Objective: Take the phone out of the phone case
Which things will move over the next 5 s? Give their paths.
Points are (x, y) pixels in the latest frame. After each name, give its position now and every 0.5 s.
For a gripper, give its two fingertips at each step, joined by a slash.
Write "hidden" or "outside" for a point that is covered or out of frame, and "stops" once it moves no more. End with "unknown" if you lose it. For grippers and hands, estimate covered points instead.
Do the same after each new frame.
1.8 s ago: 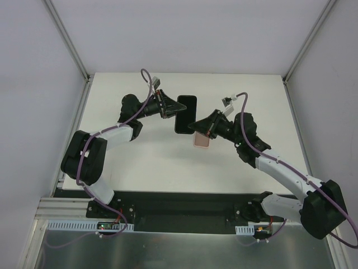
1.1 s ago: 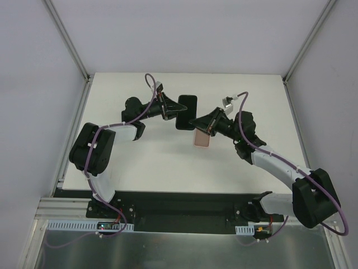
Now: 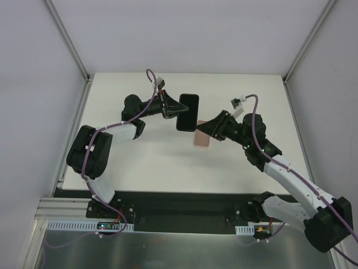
black phone in dark case: (187, 113) (187, 112) (187, 112) (187, 112) (186, 112) (183, 114) (180, 114) (180, 108) (178, 102) stops
robot's left gripper: (187, 109)/(187, 108) (187, 108)/(187, 107) (187, 108)/(187, 108) (187, 108)/(187, 107) (186, 108)/(186, 108) (183, 110)/(183, 109) (180, 109)/(180, 109) (179, 104)/(179, 103) (177, 99)/(177, 98) stops
robot's right gripper: (197, 126)/(199, 128) (197, 132)/(201, 132) (195, 125)/(200, 126) (198, 125)/(202, 125) (197, 125)/(201, 126) (194, 127)/(198, 127) (191, 126)/(195, 128) (186, 123)/(191, 125) (186, 122)/(188, 123) (186, 117)/(188, 119) (185, 114)/(186, 115)

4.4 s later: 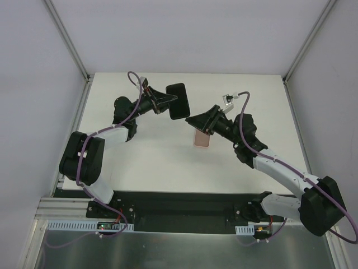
black phone in dark case: (178, 101) (178, 101) (178, 101) (176, 100) (177, 100) (172, 96) (172, 89) (173, 88) (173, 89) (171, 89) (170, 90)
robot's left gripper: (177, 98)/(176, 97) (176, 97)/(176, 96) (176, 97)/(176, 96) (176, 96)/(175, 95) (176, 97)/(175, 96) (173, 95)/(172, 94) (172, 85)/(171, 84) (172, 83)/(172, 82) (171, 85)/(171, 84) stops
robot's right gripper: (186, 119)/(189, 121) (185, 114)/(186, 116) (185, 112)/(186, 114) (184, 111)/(185, 112) (184, 110)/(184, 111) (177, 105)/(178, 106) (177, 101)/(177, 102) (179, 103)/(179, 103) (182, 103)/(182, 103) (183, 103)/(182, 103) (186, 107)/(188, 106)

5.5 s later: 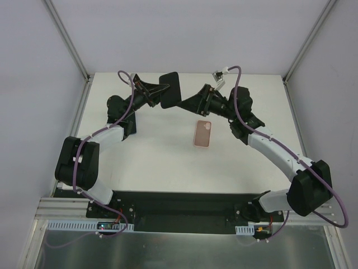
black phone in dark case: (170, 90) (170, 90) (169, 89) (168, 86) (166, 82) (162, 74) (161, 73) (160, 74) (160, 81) (161, 81) (163, 84)
robot's left gripper: (169, 87)/(169, 85) (169, 86)/(168, 85) (168, 86)/(168, 85) (167, 82)/(166, 81) (165, 79)/(165, 78) (161, 70)/(160, 69) (160, 69)/(159, 68) (159, 68)/(158, 67) (161, 75)/(160, 74) (161, 75)/(160, 74) (162, 78)/(161, 77)
robot's right gripper: (178, 104)/(183, 105) (177, 99)/(179, 101) (178, 100)/(178, 100) (178, 96)/(178, 96) (178, 94)/(178, 94) (173, 87)/(173, 87) (172, 88)/(171, 88) (170, 92)/(169, 92) (171, 100)/(170, 100) (172, 106)/(172, 106) (184, 111)/(184, 109)

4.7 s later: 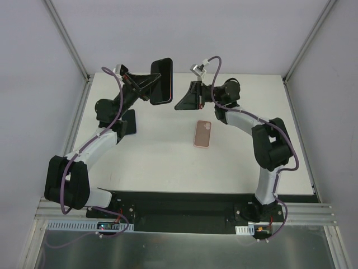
black phone in dark case: (161, 81) (164, 86) (166, 88) stops
robot's left gripper: (161, 76)/(160, 75) (164, 80)/(163, 79) (165, 82)/(165, 81) stops
robot's right gripper: (176, 107)/(175, 107) (186, 113)/(188, 110) (179, 114)/(183, 109) (170, 108)/(173, 102) (169, 108)/(171, 103) (169, 107)/(170, 104) (168, 106)/(169, 103) (169, 108)/(169, 106) (174, 114)/(174, 114) (172, 115)/(173, 107) (167, 110)/(167, 105)

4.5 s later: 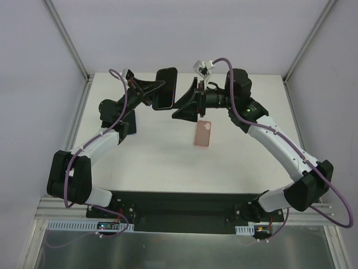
black phone in dark case: (164, 89) (164, 89) (164, 88) (164, 90) (165, 98) (166, 105) (167, 104) stops
robot's left gripper: (165, 83)/(164, 82) (165, 83)/(164, 82) (164, 82)/(163, 81) (163, 85)/(162, 84) (164, 92)/(163, 91) (167, 100)/(166, 98) (168, 98)/(167, 97) (169, 98)/(168, 97) (168, 99)/(167, 97) (166, 97)/(165, 96) (169, 99)/(167, 94)
robot's right gripper: (172, 115)/(173, 107) (167, 110)/(167, 105) (167, 109)/(167, 108) (168, 113)/(168, 112) (169, 120)/(170, 119) (171, 119)/(171, 119) (172, 115)/(175, 109) (179, 120)/(183, 120) (169, 111)/(172, 112) (169, 113)/(169, 113) (173, 113)/(173, 113)

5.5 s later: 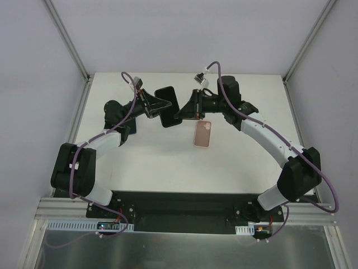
black phone in dark case: (168, 106) (167, 108) (165, 104) (164, 103) (161, 100) (157, 94) (153, 82) (151, 76) (150, 76) (149, 74) (148, 71)
robot's left gripper: (171, 104)/(170, 103) (170, 104)/(170, 103) (168, 101)/(167, 100) (166, 100)/(166, 99) (163, 97)/(163, 96) (160, 92)/(160, 91) (157, 79)/(156, 78) (154, 73)/(153, 72) (153, 72)/(152, 71) (152, 72)/(151, 71) (150, 65)/(149, 64)
robot's right gripper: (175, 117)/(176, 117) (184, 121)/(188, 122) (177, 111)/(178, 113) (176, 109)/(176, 110) (173, 104)/(172, 106) (170, 98)/(170, 99) (168, 86)/(167, 87) (166, 81)/(165, 82) (166, 80)/(164, 81) (165, 80)/(163, 81) (163, 74)/(161, 75)

